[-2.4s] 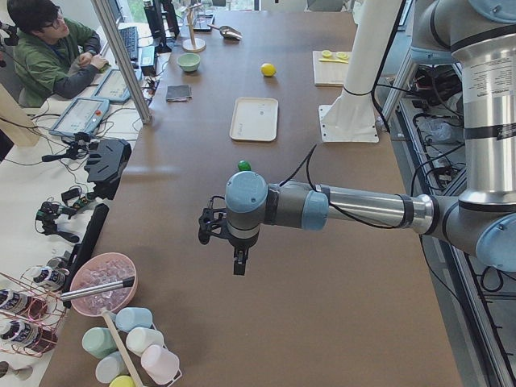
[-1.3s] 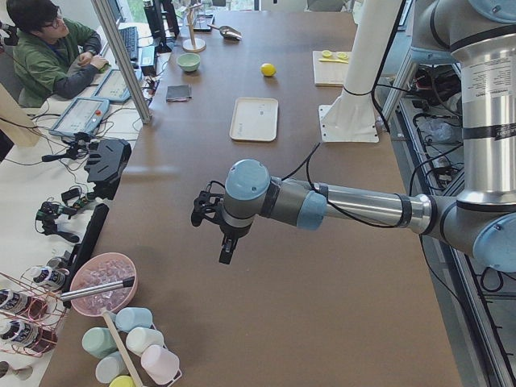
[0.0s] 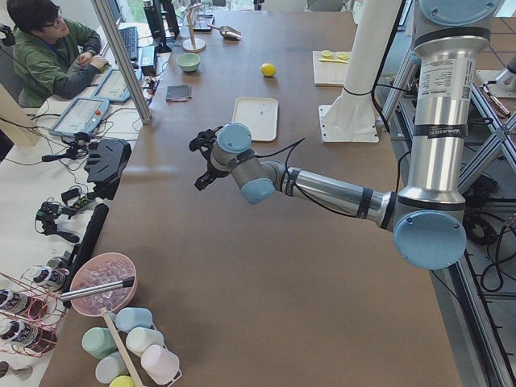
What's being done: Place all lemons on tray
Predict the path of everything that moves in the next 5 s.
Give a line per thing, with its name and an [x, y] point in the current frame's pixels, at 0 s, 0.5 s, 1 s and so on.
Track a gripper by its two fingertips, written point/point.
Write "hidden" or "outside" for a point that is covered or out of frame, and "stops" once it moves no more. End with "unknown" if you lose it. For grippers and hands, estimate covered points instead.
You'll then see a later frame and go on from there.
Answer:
green lime: hidden hidden [244, 168] [244, 169] [244, 170] hidden hidden hidden hidden [267, 106] [267, 106]
robot's left gripper: [203, 187]/[222, 172] [220, 174]/[239, 163] [234, 172]/[252, 163] [235, 170]/[252, 161] [237, 172]/[251, 164] [239, 160]/[247, 155] [247, 136]/[253, 129] [246, 123]/[253, 113] [233, 130]/[244, 116] [225, 142]/[237, 128] [224, 143]/[237, 129]
robot's right gripper: [260, 13]/[256, 7] [259, 31]/[256, 25] [260, 37]/[257, 31] [260, 38]/[257, 31] [260, 38]/[257, 31] [260, 37]/[257, 31] [260, 37]/[257, 31] [260, 37]/[257, 31] [261, 46]/[257, 38] [266, 60]/[267, 52] [269, 71]/[272, 63]

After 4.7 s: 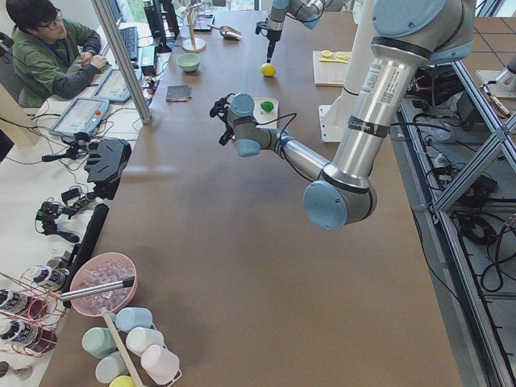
yellow lemon: [268, 70] [268, 70] [268, 70] [266, 71] [264, 72] [257, 80] [253, 90] [252, 100] [251, 100] stops
robot's left gripper: [225, 143]/[237, 129] [224, 143]/[237, 129] [224, 143]/[237, 129] [224, 144]/[237, 130] [225, 144]/[237, 130] [225, 144]/[237, 130] [225, 144]/[237, 130] [225, 145]/[238, 130] [225, 146]/[238, 132] [211, 166]/[226, 153] [193, 202]/[212, 186]
robot's right gripper: [267, 65]/[269, 57] [270, 73]/[273, 65] [269, 75]/[272, 67] [266, 78]/[268, 70] [262, 78]/[264, 72] [255, 85]/[257, 79] [245, 100]/[248, 93] [241, 92]/[245, 84] [243, 62]/[242, 53] [250, 28]/[246, 21] [267, 15]/[263, 9]

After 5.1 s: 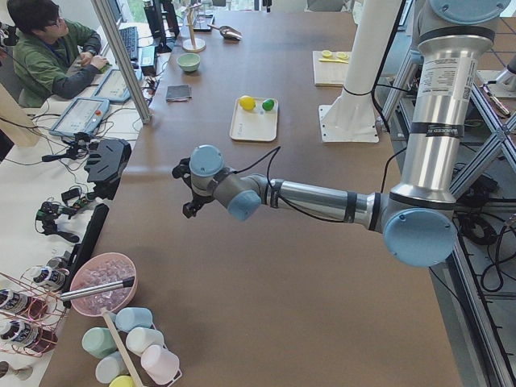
robot's left gripper: [194, 216]/[214, 200] [203, 280]/[221, 258] [212, 297]/[224, 269] [224, 285]/[232, 255] [233, 276]/[239, 247] stops
robot's right gripper: [269, 15]/[265, 9] [269, 18]/[265, 13] [270, 21]/[266, 16] [268, 14]/[265, 9] [271, 3]/outside outside stops

